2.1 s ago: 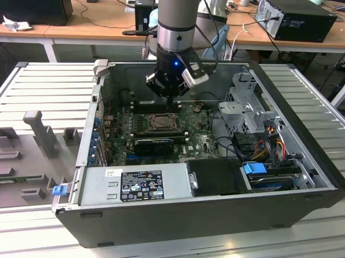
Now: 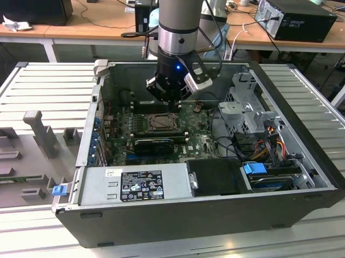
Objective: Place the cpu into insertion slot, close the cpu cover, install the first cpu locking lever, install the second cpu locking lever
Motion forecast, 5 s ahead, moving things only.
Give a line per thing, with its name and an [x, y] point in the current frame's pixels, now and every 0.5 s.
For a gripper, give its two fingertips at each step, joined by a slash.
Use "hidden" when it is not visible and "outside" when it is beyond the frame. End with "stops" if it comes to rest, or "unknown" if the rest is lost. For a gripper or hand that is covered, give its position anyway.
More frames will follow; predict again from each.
gripper: [170, 112]/[170, 112] [170, 118]/[170, 118] [170, 123]/[170, 123] [169, 125]/[169, 125] [168, 128]/[168, 128] [167, 130]/[167, 130] [165, 131]/[165, 131] [163, 129]/[163, 129] [158, 127]/[157, 127] [155, 130]/[155, 130] [152, 131]/[151, 131]

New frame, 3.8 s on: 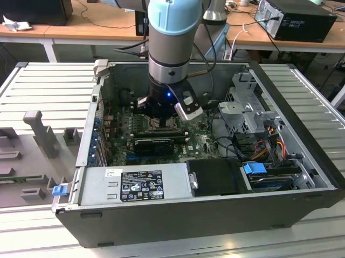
gripper: [161, 126]/[161, 126] [156, 129]/[156, 129] [153, 130]/[152, 130] [152, 131]/[151, 131] [152, 131]/[151, 131] [151, 131]/[151, 131] [151, 131]/[151, 131] [150, 132]/[150, 132] stops

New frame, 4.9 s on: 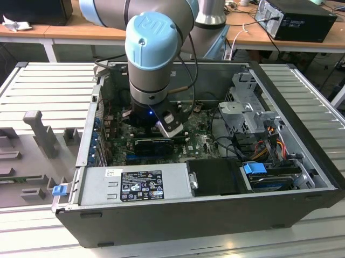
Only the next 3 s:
gripper: [148, 132]/[148, 132] [148, 132]/[147, 132] [147, 132]/[147, 132] [147, 128]/[147, 128] [147, 126]/[147, 126] [147, 124]/[147, 124] [147, 122]/[147, 122]

